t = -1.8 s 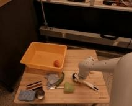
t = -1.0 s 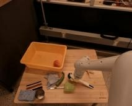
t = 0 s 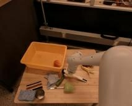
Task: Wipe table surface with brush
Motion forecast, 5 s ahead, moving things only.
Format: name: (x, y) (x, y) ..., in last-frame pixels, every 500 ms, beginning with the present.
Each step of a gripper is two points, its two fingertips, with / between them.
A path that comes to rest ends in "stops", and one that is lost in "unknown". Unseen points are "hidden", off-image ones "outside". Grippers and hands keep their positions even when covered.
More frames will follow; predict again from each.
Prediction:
white dish brush with black bristles: (74, 76) (79, 69) (86, 70) (91, 76) (90, 82) (83, 83) (80, 79) (81, 74) (85, 71) (92, 76) (91, 84)
yellow banana: (87, 71) (87, 71) (92, 71) (95, 72) stops
robot's right gripper: (68, 75)/(68, 75) (74, 67)/(74, 67) (81, 69)/(81, 68) (86, 74)/(87, 73) (84, 80)/(84, 80) (77, 82)/(77, 81) (71, 79)/(71, 78) (73, 71)/(73, 70) (79, 69)/(80, 69) (85, 74)/(86, 73) (85, 81)/(85, 81)

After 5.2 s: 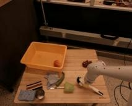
white dish brush with black bristles: (90, 87) (82, 88) (71, 88) (73, 83) (76, 75) (78, 73) (85, 74) (93, 78) (90, 82) (82, 82) (77, 81)
green cup: (69, 88) (68, 89) (65, 96) stops
metal utensil: (57, 88) (57, 88) (55, 91) stops
robot's right gripper: (84, 85)/(84, 84) (75, 87)/(76, 86) (65, 89)/(65, 88) (67, 83)/(67, 82) (70, 73)/(70, 73) (71, 73)/(71, 72) (78, 72)/(78, 72) (88, 76)/(89, 76) (84, 84)/(84, 83) (75, 86)/(75, 85) (70, 80)/(70, 80)

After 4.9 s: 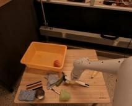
white dish brush with black bristles: (76, 82) (81, 76) (86, 73) (87, 79) (85, 85) (78, 84) (78, 77) (78, 74) (80, 74) (82, 74) (90, 76)
yellow banana: (95, 72) (96, 71) (97, 71) (98, 72) stops
robot's right gripper: (70, 82)/(70, 81) (73, 74)/(73, 73) (81, 71)/(81, 71) (84, 77)/(84, 76) (79, 84)/(79, 83) (72, 84)/(72, 83) (71, 77)/(72, 77) (72, 73)/(72, 73) (75, 73)/(75, 72) (75, 73)/(75, 72) (84, 74)/(84, 73)

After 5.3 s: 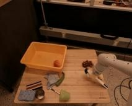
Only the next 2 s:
white dish brush with black bristles: (96, 79) (95, 86) (92, 87) (84, 89) (78, 87)
robot's right gripper: (90, 77)/(91, 76) (88, 85)/(88, 84) (85, 86)/(86, 85) (78, 88)/(78, 88) (72, 88)/(72, 87)

